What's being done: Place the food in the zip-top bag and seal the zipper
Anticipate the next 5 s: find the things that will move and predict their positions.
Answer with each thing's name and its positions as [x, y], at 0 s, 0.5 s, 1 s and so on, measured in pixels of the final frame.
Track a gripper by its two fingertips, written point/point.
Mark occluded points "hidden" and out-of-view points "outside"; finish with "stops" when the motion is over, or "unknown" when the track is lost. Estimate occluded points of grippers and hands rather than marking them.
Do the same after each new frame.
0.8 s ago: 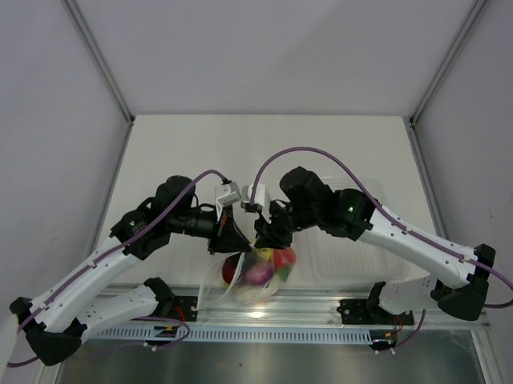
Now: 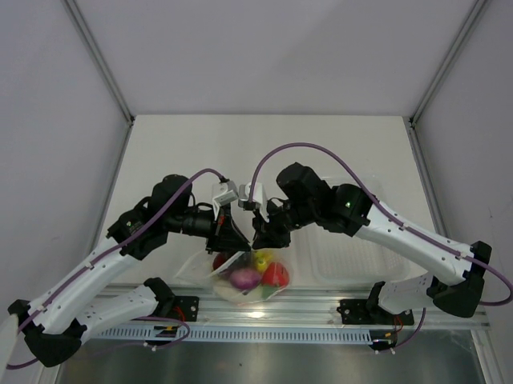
clear zip-top bag of toy food: [240, 274] [240, 272] [242, 269] [243, 265] [246, 259] [253, 253] [253, 251] [249, 243] [244, 229] [246, 211] [248, 200]
robot's left gripper: [252, 248]/[252, 248] [250, 250]/[250, 250] [249, 244]/[249, 244] [240, 247]/[240, 247] [224, 250]/[224, 250] [218, 257]/[218, 257] [211, 254]/[213, 255] [186, 229]/[210, 237] [177, 222]/[198, 231] [183, 228]/[203, 238] [185, 228]/[205, 239]
robot's right gripper: [252, 248]/[252, 245] [250, 251]/[250, 251] [256, 237]/[256, 237] [272, 223]/[272, 223] [281, 215]/[281, 215] [288, 211]/[288, 211] [286, 210]/[286, 210] [280, 208]/[280, 208] [267, 191]/[267, 191] [269, 178]/[269, 178] [267, 167]/[276, 168]

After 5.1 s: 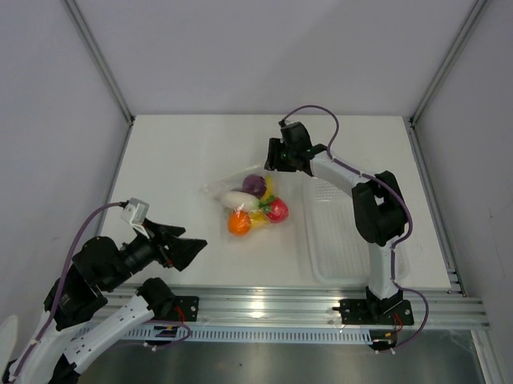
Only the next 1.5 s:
robot's left gripper: [186, 229]/[205, 239] [190, 235]/[209, 244] [198, 235]/[215, 243] [217, 235]/[232, 241]
robot's right gripper: [266, 167]/[278, 168] [271, 158]/[297, 159] [300, 189]/[330, 188] [323, 221]/[352, 226]

